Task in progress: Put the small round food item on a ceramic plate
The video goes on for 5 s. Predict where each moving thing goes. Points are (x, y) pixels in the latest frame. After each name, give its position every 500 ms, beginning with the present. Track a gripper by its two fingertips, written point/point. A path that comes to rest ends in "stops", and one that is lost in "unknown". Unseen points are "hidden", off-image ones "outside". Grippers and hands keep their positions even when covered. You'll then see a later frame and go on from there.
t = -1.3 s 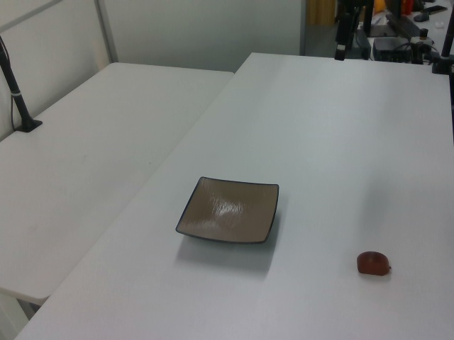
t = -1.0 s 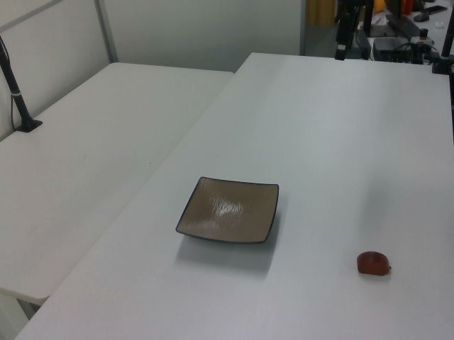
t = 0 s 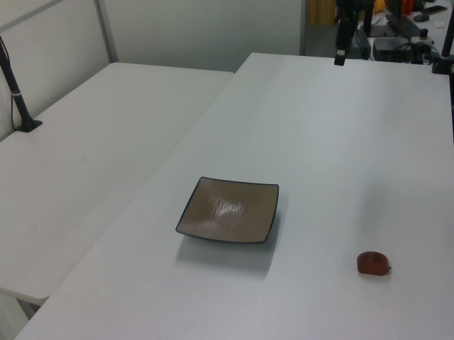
small reddish-brown food item: (373, 263) (373, 263) (373, 263) (373, 263) (373, 263) (373, 263) (373, 264) (374, 265) (373, 259) (364, 229) (339, 178)
gripper: (345, 54)/(340, 66) (340, 72)/(338, 86) (348, 104)/(349, 123) (365, 152)/(371, 176) (370, 197)/(376, 223) (368, 230)/(374, 258) (375, 254)/(381, 282) (376, 265)/(379, 278) (376, 269)/(377, 273) (368, 236)/(368, 240) (340, 170)/(339, 173)

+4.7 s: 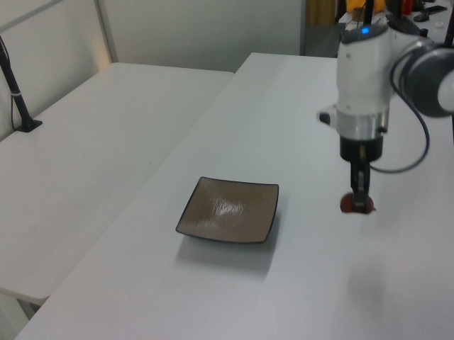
small reddish-brown food item: (357, 203) (324, 156) (293, 162) (253, 173) (231, 194) (227, 206) (224, 214) stops
gripper: (360, 209)/(360, 212) (327, 159)/(326, 161) (298, 166)/(297, 169) (254, 176)/(253, 178) (234, 196)/(233, 199) (233, 208)/(230, 214) (231, 206)/(225, 221) (229, 189)/(220, 208) (257, 106)/(245, 123) (320, 43)/(305, 55) (349, 36)/(333, 45)

